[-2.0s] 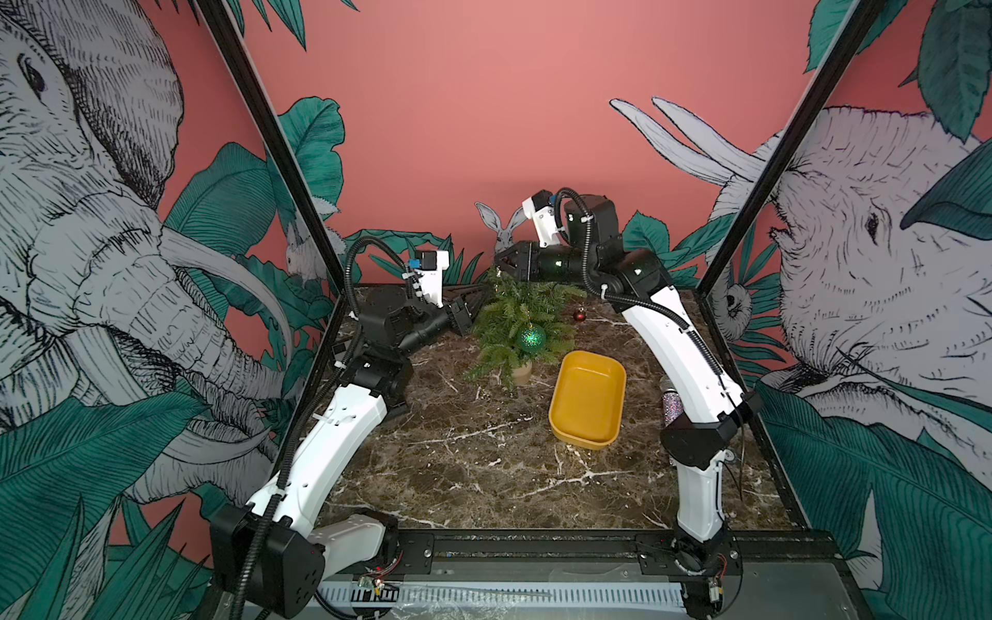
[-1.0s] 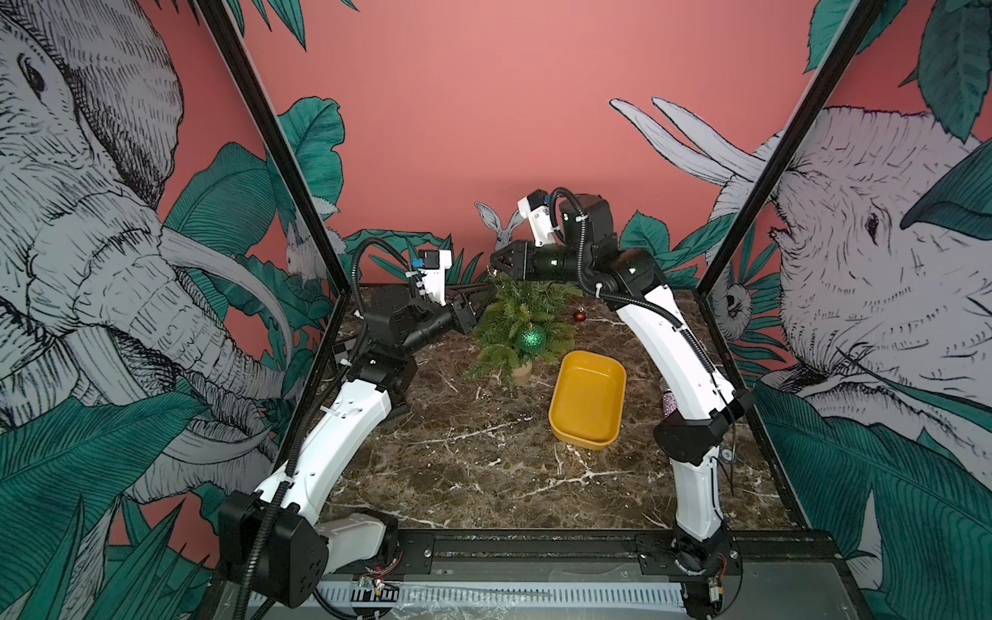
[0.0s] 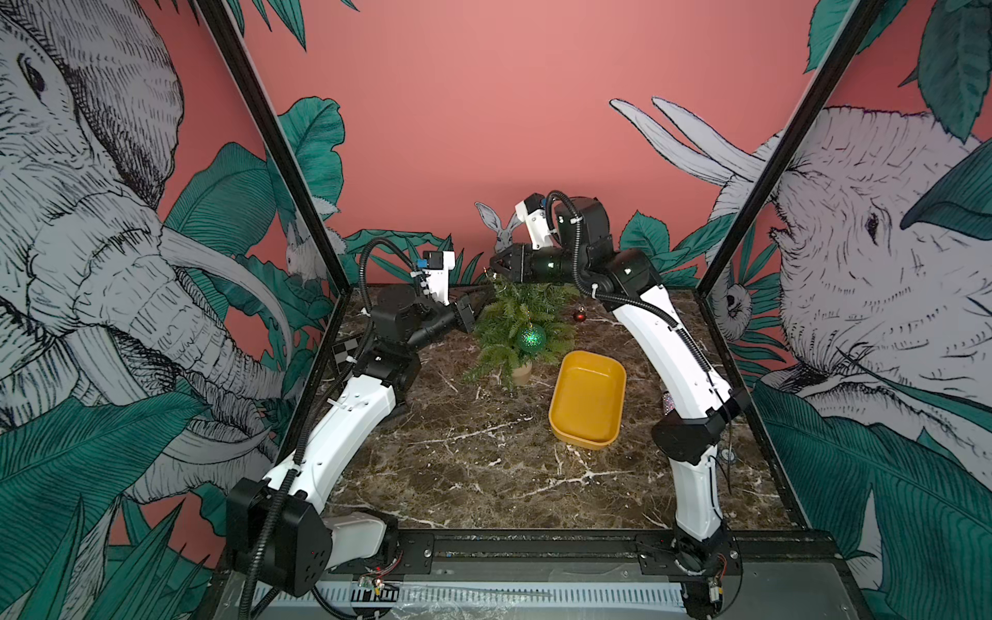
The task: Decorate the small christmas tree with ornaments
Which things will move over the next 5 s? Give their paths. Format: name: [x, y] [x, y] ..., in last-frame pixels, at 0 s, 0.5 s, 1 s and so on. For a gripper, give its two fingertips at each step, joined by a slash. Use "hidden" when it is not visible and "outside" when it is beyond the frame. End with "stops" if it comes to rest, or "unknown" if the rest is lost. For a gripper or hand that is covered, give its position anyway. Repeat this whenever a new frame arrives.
robot's left gripper: [492, 286]/[492, 286] [493, 288]/[493, 288] [493, 294]/[493, 294] [494, 295]/[494, 295] [492, 298]/[492, 298] [477, 299]/[484, 300] [473, 313]/[490, 315] [482, 330]/[512, 336] [460, 364]/[495, 370] [414, 379]/[454, 380] [364, 378]/[401, 374]
robot's right gripper: [492, 262]/[499, 262] [496, 264]/[503, 264] [495, 263]/[503, 262] [492, 265]/[501, 264] [489, 265]/[501, 264] [488, 265]/[503, 263] [507, 278]/[538, 271] [552, 332]/[582, 323] [576, 393]/[605, 381] [618, 388]/[659, 388] [664, 371]/[704, 381]

